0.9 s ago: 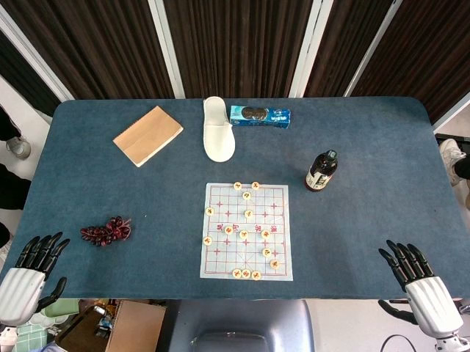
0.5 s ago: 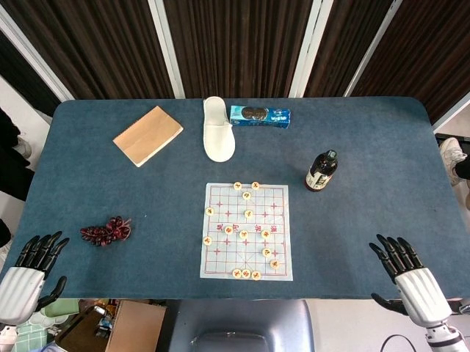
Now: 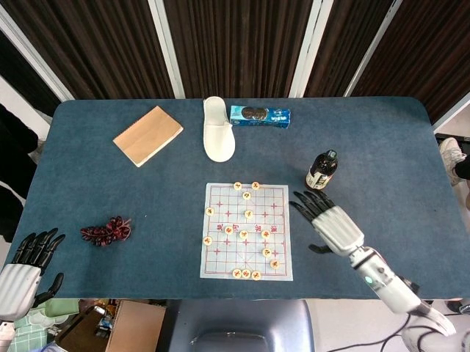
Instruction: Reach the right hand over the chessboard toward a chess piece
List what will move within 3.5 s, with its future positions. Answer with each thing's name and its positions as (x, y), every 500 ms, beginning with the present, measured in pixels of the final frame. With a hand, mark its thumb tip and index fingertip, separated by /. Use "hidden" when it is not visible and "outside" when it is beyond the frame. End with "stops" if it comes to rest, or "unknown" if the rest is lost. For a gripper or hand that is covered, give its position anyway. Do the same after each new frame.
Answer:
round wooden chess piece: (249, 213) (249, 213) hidden (248, 215) (248, 215) (239, 208) (231, 205) (229, 205)
left robot hand: (62, 274)/(65, 235) (54, 272)/(55, 233) (54, 272)/(55, 233) (53, 271)/(54, 233) (52, 272)/(53, 233) stops
right robot hand: (309, 246)/(290, 202) (264, 224)/(248, 195) (252, 227)/(239, 205) (250, 222)/(239, 203) (248, 221)/(238, 202) (238, 214)/(229, 194) (230, 211)/(223, 191) (228, 210)/(221, 190)

